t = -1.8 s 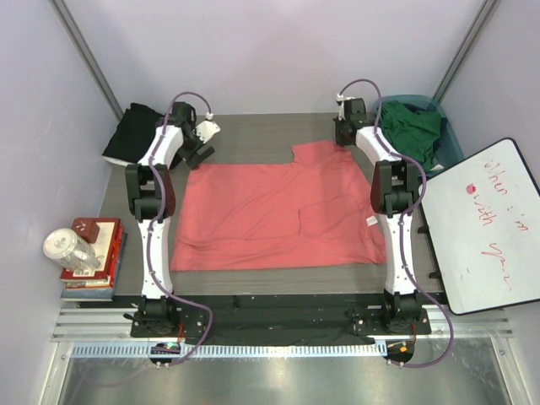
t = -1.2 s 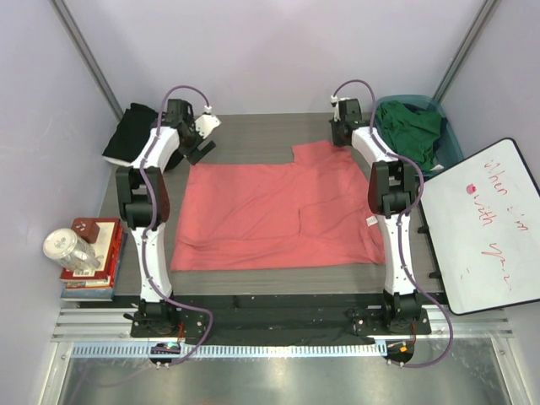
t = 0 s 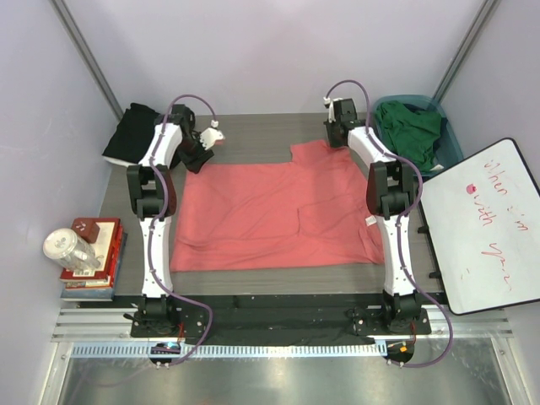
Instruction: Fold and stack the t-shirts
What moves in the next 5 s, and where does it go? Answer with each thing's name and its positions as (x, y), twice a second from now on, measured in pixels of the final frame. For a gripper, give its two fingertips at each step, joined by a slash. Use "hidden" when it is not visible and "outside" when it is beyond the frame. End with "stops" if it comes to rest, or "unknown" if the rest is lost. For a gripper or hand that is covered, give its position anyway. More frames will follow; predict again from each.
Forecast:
coral red t-shirt: (279, 211) (278, 211) (278, 210) (277, 210) (277, 209) (276, 207) (276, 204) (276, 206) (275, 215) (274, 221) (274, 224)
robot's left gripper: (193, 163)/(198, 173) (190, 158)/(198, 173) (184, 158)/(192, 170) (185, 155)/(193, 166) (189, 158)/(193, 164) (193, 162)/(193, 162) (197, 148)/(197, 148) (192, 161)/(192, 161) (183, 174)/(183, 174) (177, 186)/(177, 186) (176, 194)/(176, 194)
robot's right gripper: (334, 144)/(334, 144) (331, 145)/(331, 145) (329, 145)/(329, 145) (328, 146)/(328, 146) (328, 146)/(328, 146) (330, 142)/(330, 142) (342, 117)/(342, 117) (353, 129)/(353, 129) (353, 163)/(353, 163) (356, 186)/(356, 186) (356, 201)/(356, 201)

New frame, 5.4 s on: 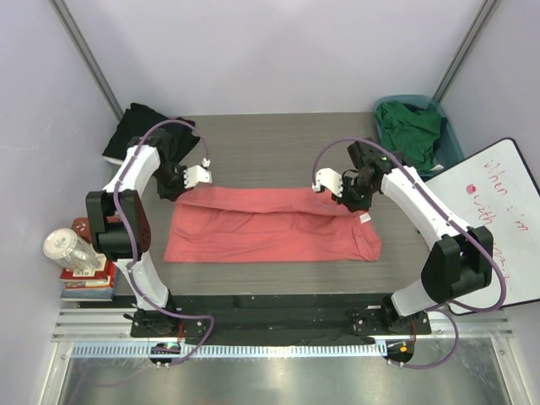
robot's left gripper: (175, 201)/(175, 201) (174, 204)/(174, 204) (173, 207)/(173, 207) (167, 200)/(167, 214) (173, 181)/(176, 195) (183, 185)/(186, 198) stops
robot's right gripper: (350, 209)/(350, 209) (349, 221)/(349, 221) (351, 224)/(351, 224) (351, 240)/(348, 228) (326, 224)/(327, 216) (314, 207)/(315, 202) (310, 211)/(311, 205) (310, 211)/(310, 211) (311, 210)/(311, 210) (306, 224)/(306, 224) (304, 246)/(301, 237)

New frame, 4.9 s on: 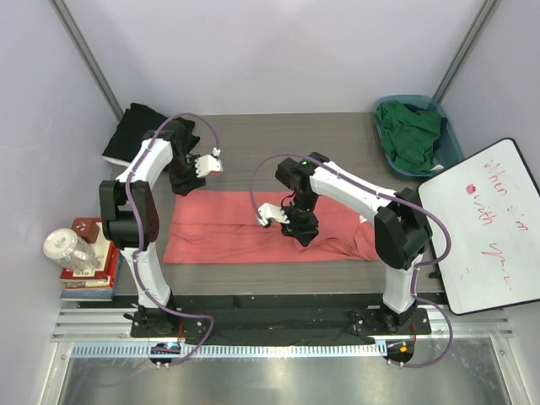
robot's right gripper: (304, 246)/(300, 238) (330, 198)/(330, 198) (333, 220)/(333, 220) (326, 243)/(326, 243) (313, 248)/(313, 248) (300, 247)/(298, 239) (300, 254)/(298, 244) (296, 247)/(295, 245) (291, 239)/(291, 239) (294, 251)/(292, 244) (316, 212)/(318, 205)

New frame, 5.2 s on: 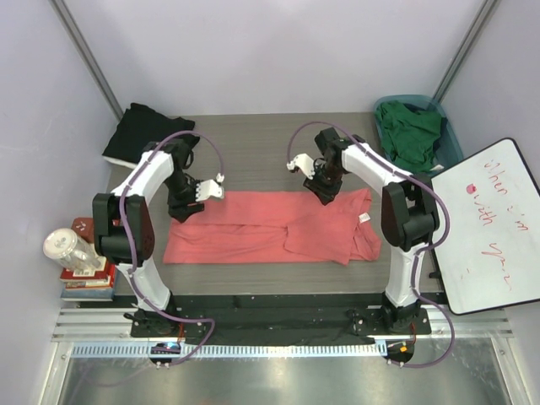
coral red t-shirt: (273, 226) (273, 226) (273, 226) (273, 226) (273, 226) (273, 225) (273, 225) (273, 225) (277, 214) (276, 192) (280, 185)
robot's left gripper: (185, 209)/(184, 222) (180, 226)/(177, 239) (181, 226)/(179, 239) (181, 227)/(178, 238) (178, 231)/(178, 231) (173, 223)/(173, 223) (168, 229)/(168, 230) (181, 172)/(181, 191) (185, 182)/(185, 200) (182, 188)/(183, 206) (184, 190)/(186, 209)
robot's right gripper: (323, 204)/(325, 199) (323, 207)/(325, 202) (323, 206)/(324, 203) (323, 205)/(324, 202) (322, 205)/(323, 202) (322, 204)/(323, 202) (322, 204)/(323, 202) (323, 205)/(325, 200) (334, 191)/(334, 191) (319, 137)/(319, 137) (331, 120)/(331, 120)

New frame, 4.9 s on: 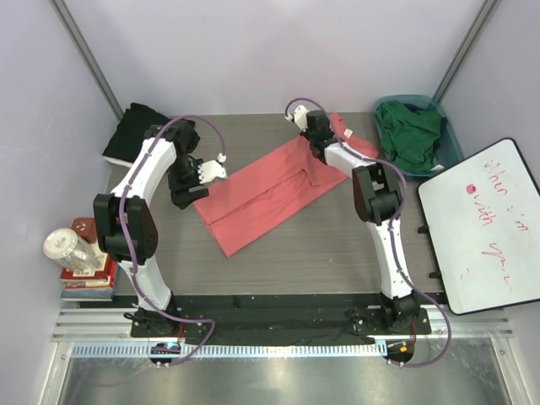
coral red t-shirt: (280, 185) (278, 186) (278, 186) (278, 187) (285, 192) (295, 204) (298, 207) (293, 207) (284, 204) (281, 201) (281, 201)
robot's left gripper: (182, 190)/(185, 209) (188, 191)/(190, 210) (200, 202)/(200, 202) (212, 207)/(212, 207) (220, 224)/(220, 224) (247, 253)/(247, 253) (238, 228)/(238, 233) (210, 202)/(211, 208) (196, 193)/(198, 198) (196, 197)/(198, 203) (200, 188)/(203, 196)
robot's right gripper: (325, 132)/(325, 132) (348, 127)/(348, 127) (346, 144)/(346, 144) (346, 135)/(346, 135) (343, 118)/(343, 118) (342, 135)/(342, 135) (332, 146)/(332, 146) (322, 143)/(322, 143) (286, 139)/(286, 139) (291, 128)/(300, 118) (296, 159)/(301, 147)

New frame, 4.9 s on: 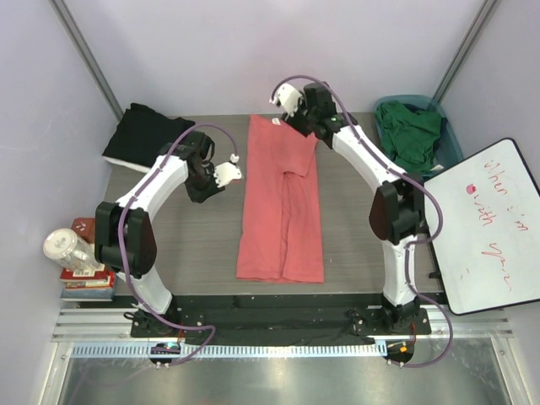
robot's left gripper: (201, 196)/(203, 202) (187, 161)/(204, 182) (177, 159)/(198, 180) (175, 162)/(196, 183) (175, 161)/(196, 182) (175, 160)/(196, 181) (175, 160)/(196, 181) (176, 160)/(196, 181) (186, 162)/(205, 185) (224, 214)/(225, 244) (237, 242)/(224, 270)
robot's right gripper: (298, 126)/(305, 114) (302, 221)/(303, 209) (295, 230)/(293, 217) (288, 224)/(287, 217) (290, 226)/(289, 223) (289, 226)/(289, 226) (283, 227)/(283, 227) (285, 229)/(283, 221) (294, 243)/(293, 239) (324, 260)/(318, 238) (335, 275)/(325, 253)

